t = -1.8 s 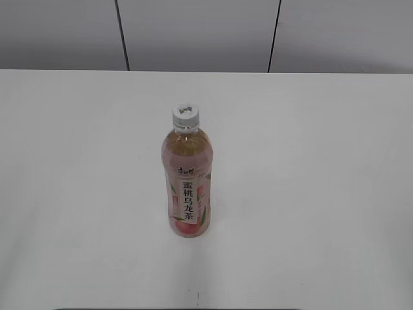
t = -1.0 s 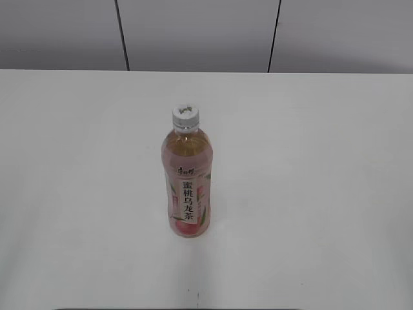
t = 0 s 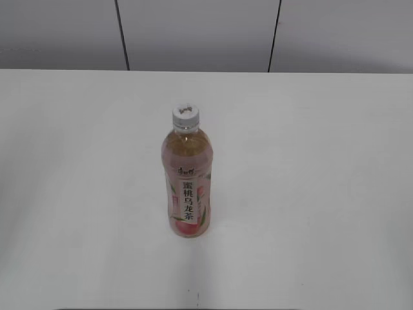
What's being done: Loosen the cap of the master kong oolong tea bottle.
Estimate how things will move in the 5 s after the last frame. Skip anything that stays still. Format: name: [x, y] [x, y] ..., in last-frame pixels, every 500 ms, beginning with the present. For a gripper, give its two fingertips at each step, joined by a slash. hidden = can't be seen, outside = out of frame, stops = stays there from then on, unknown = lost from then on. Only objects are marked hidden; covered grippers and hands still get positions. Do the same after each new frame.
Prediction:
robot's left gripper: outside outside outside/[1, 21] [18, 79]/[42, 84] [66, 120]/[86, 135] [84, 124]/[110, 149] [123, 158]/[138, 187] [164, 160]/[177, 192] [196, 145]/[209, 175] [201, 137]/[215, 165] [202, 140]/[213, 162]

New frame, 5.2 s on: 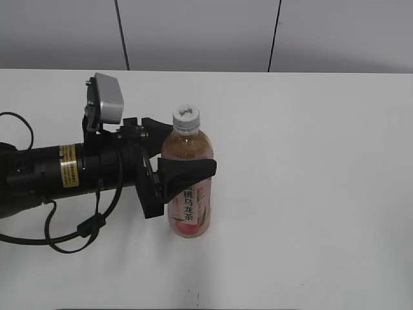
robot's right gripper: outside outside outside outside outside [326, 62]/[345, 57] [228, 41]/[251, 35] [169, 85]/[197, 78] [165, 114]/[191, 104] [167, 112]/[202, 100] [169, 118]/[201, 108]

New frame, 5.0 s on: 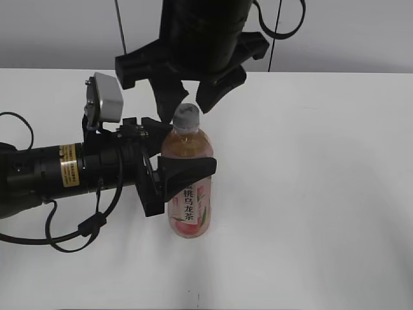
robot's right gripper: [169, 117]/[201, 107] [169, 120]/[199, 109] [173, 123]/[193, 114] [179, 128]/[186, 110] [186, 129]/[179, 110] [192, 126]/[173, 112] [195, 125]/[174, 112] [199, 132]/[175, 100] [181, 132]/[186, 92] [143, 120]/[182, 96] [166, 125]/[207, 104]

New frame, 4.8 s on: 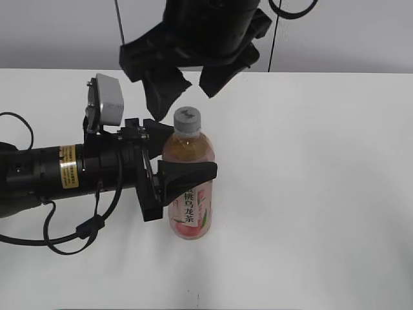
white bottle cap: [187, 119] [187, 119] [188, 119] hidden [188, 121] [188, 121] [188, 120] [188, 120] [196, 106] [239, 104] [309, 142]
robot's right gripper: [160, 113]/[203, 92] [166, 133]/[205, 113] [179, 130]/[197, 118] [185, 132]/[193, 115] [194, 133]/[184, 114] [199, 127]/[177, 117] [199, 122]/[174, 119] [198, 119]/[173, 117] [202, 104]/[177, 103] [249, 94]/[229, 81] [335, 164]/[324, 149]

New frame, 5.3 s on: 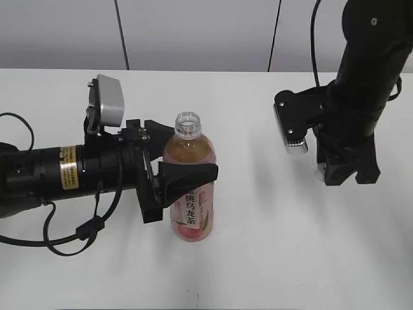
white bottle cap: [326, 172] [303, 203] [299, 209] stops
robot's left gripper: [205, 144]/[215, 167] [205, 144]/[215, 167] [205, 144]/[215, 167] [205, 144]/[215, 167] [201, 135]/[215, 163] [195, 85]/[211, 112] [161, 27]/[182, 55] [88, 5]/[113, 51] [63, 28]/[96, 43] [93, 72]/[115, 105] [98, 72]/[118, 105]
robot's right gripper: [331, 187]/[323, 172] [312, 211]/[306, 186] [306, 143]/[317, 123] [337, 68]/[365, 52] outside outside stops

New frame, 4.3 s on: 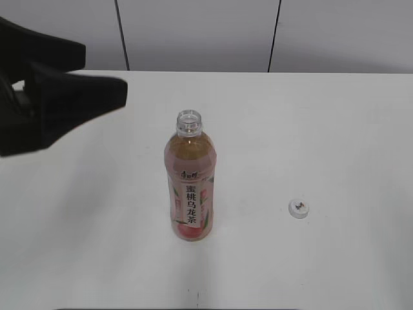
robot's left gripper: [90, 61]/[114, 90] [96, 70]/[117, 102] [99, 73]/[119, 106] [98, 72]/[118, 105] [87, 43]/[112, 64] outside outside outside stops

